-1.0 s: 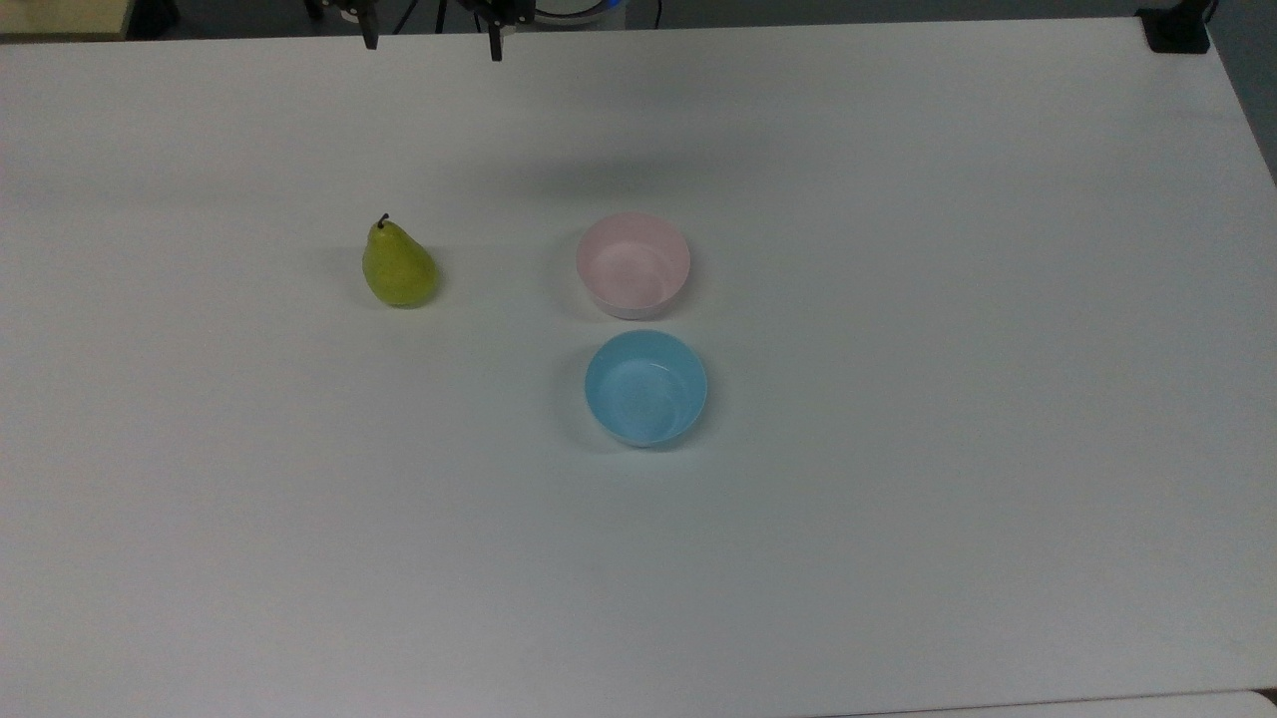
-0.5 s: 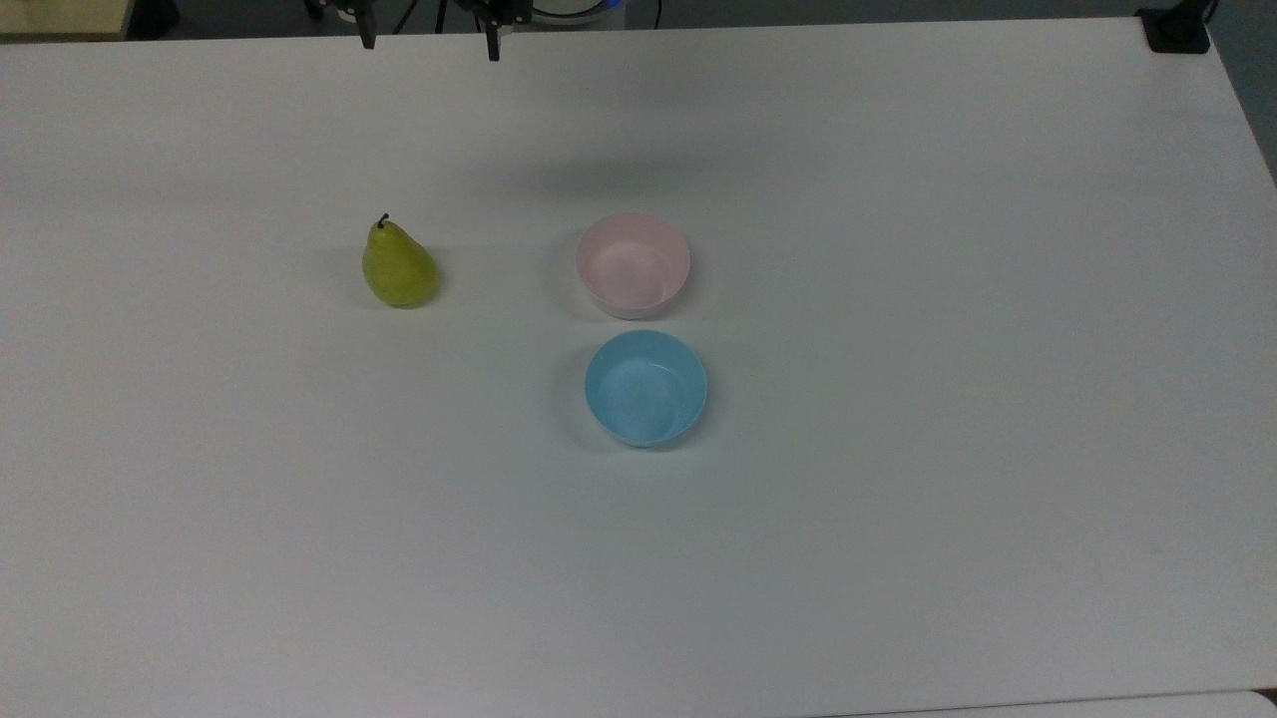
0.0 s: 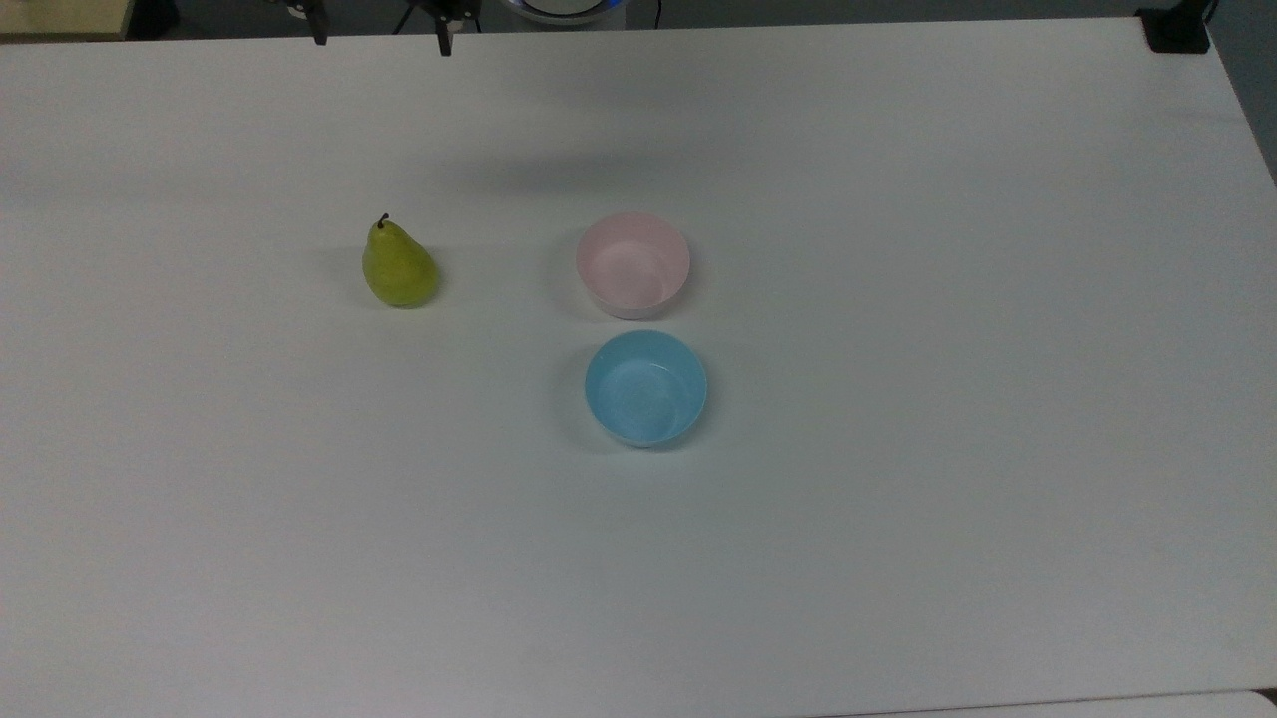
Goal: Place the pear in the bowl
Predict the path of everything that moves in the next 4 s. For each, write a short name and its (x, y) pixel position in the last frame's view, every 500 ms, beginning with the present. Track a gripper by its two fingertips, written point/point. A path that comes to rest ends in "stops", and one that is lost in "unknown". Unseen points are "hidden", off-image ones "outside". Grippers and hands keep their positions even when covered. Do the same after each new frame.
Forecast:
green pear: (399, 265) (399, 265) (399, 265) (399, 265) (402, 261) (452, 222) (602, 221) (644, 251) (645, 263)
gripper: (326, 37)/(438, 47) (311, 128)/(413, 135) (340, 200)/(430, 204) (358, 255)/(433, 258) (363, 258)/(422, 259) (409, 214)/(472, 212) (573, 217)/(636, 213) (620, 248)/(680, 243) (612, 261)/(677, 255)

